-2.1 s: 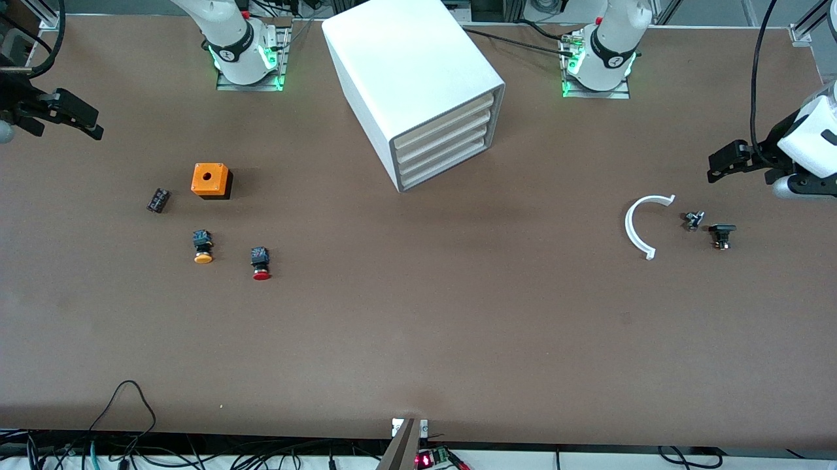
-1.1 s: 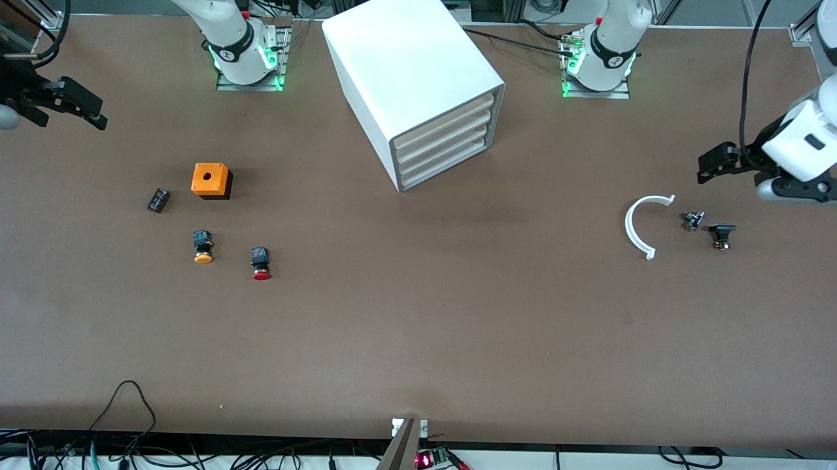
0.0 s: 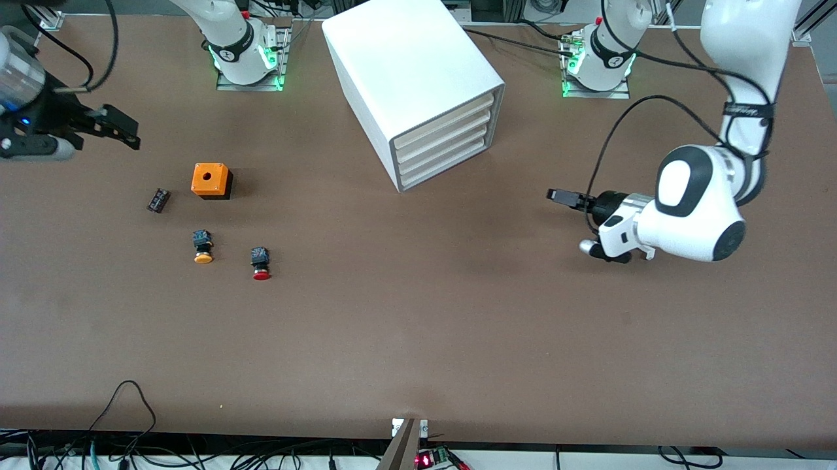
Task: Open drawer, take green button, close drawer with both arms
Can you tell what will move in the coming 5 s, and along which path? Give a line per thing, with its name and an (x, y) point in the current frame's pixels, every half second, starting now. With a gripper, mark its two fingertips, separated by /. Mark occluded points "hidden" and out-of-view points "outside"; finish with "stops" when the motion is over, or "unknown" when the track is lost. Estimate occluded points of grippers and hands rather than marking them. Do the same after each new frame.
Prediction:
white bottom drawer: (426, 129) (426, 129) (426, 129) (428, 131) (431, 134) (449, 160) (458, 174) stops
green push button: hidden hidden hidden hidden hidden (452, 163) (462, 178) (462, 178) hidden hidden hidden
robot's left gripper: (546, 193)/(572, 201) (495, 161)/(509, 172) (463, 143)/(478, 156) (454, 134)/(467, 144) (455, 136)/(458, 139) (485, 184)/(487, 186) (492, 203)/(502, 210) (568, 247)/(584, 257) (670, 220)/(700, 240) (718, 184)/(768, 202) (708, 174)/(764, 176)
robot's right gripper: (84, 146)/(136, 146) (108, 174)/(158, 174) (112, 177)/(161, 175) (148, 185)/(193, 181) (181, 192)/(226, 184) (243, 209)/(287, 194) (361, 202)/(397, 174) (418, 216)/(437, 180) (445, 202)/(448, 165) (455, 195)/(453, 161) (460, 198)/(457, 165)

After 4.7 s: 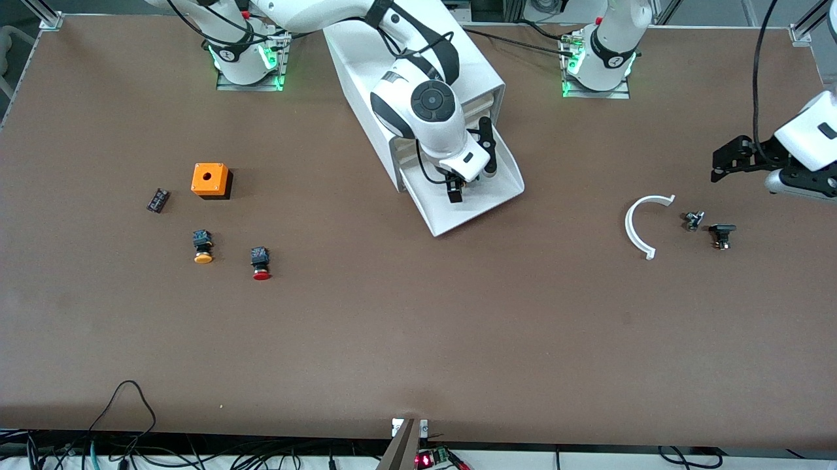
green push button: hidden hidden hidden hidden hidden hidden hidden hidden (436, 214) (385, 245) hidden
robot's left gripper: (714, 178)/(768, 189) (712, 174)/(767, 173) (712, 175)/(764, 169) (711, 175)/(763, 169) (711, 175)/(764, 170) (711, 176)/(763, 169) (708, 179)/(760, 173) (709, 179)/(760, 173) (706, 180)/(757, 174) (668, 208)/(716, 205) (616, 231)/(658, 226)
robot's right gripper: (456, 196)/(453, 163) (460, 199)/(457, 166) (458, 201)/(454, 168) (456, 201)/(452, 168) (455, 200)/(451, 170) (457, 193)/(455, 178) (461, 191)/(458, 177) (467, 191)/(468, 176) (427, 217)/(439, 204) (343, 252)/(360, 247) (296, 241)/(312, 240)

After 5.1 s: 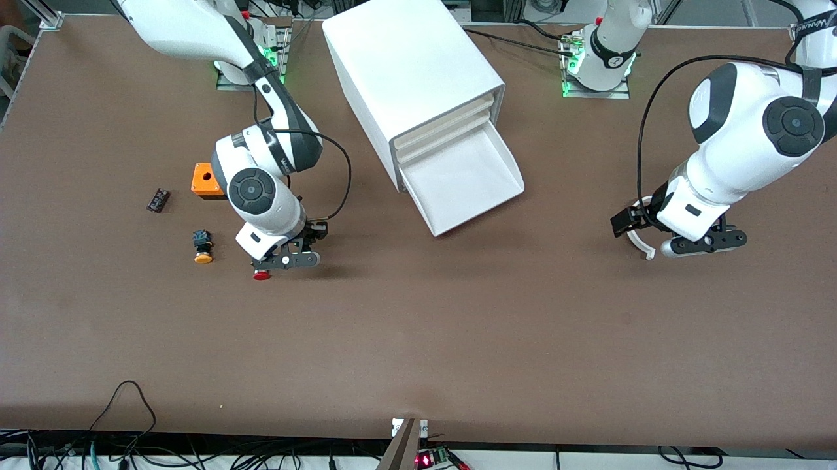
white bottom drawer: (458, 174) (458, 174) (458, 174) (454, 168) (443, 150) (429, 132) stops
robot's left gripper: (616, 233)/(657, 227) (597, 251)/(633, 239) (516, 258)/(544, 243) (481, 240)/(509, 225) (456, 204)/(485, 193) (446, 180)/(476, 171) (439, 168)/(470, 161) (450, 186)/(481, 177) (512, 223)/(544, 207) (613, 189)/(656, 174) (706, 176)/(757, 168)
robot's right gripper: (295, 240)/(311, 239) (305, 241)/(320, 240) (289, 244)/(317, 245) (267, 248)/(305, 251) (221, 230)/(265, 237) (179, 217)/(227, 223) (109, 208)/(160, 211) (40, 174)/(96, 174) (45, 161)/(98, 163) stops

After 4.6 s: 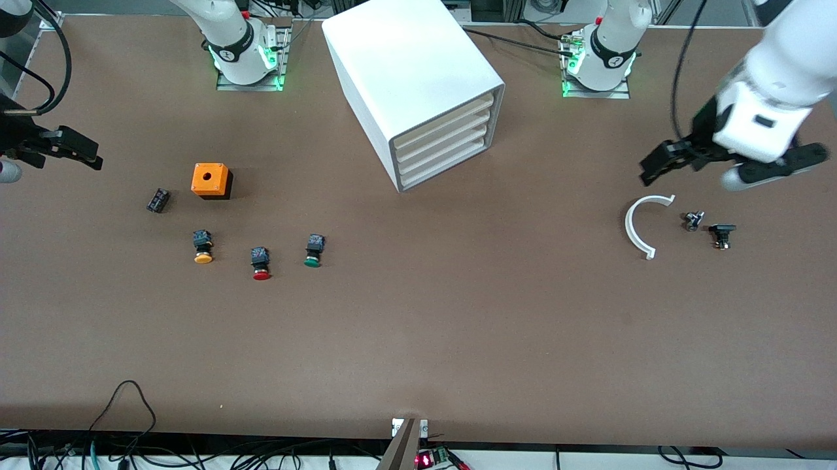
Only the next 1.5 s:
robot's left gripper: (643, 182)/(689, 168) (721, 174)/(774, 168) (721, 164)/(776, 161) (735, 167)/(789, 164)

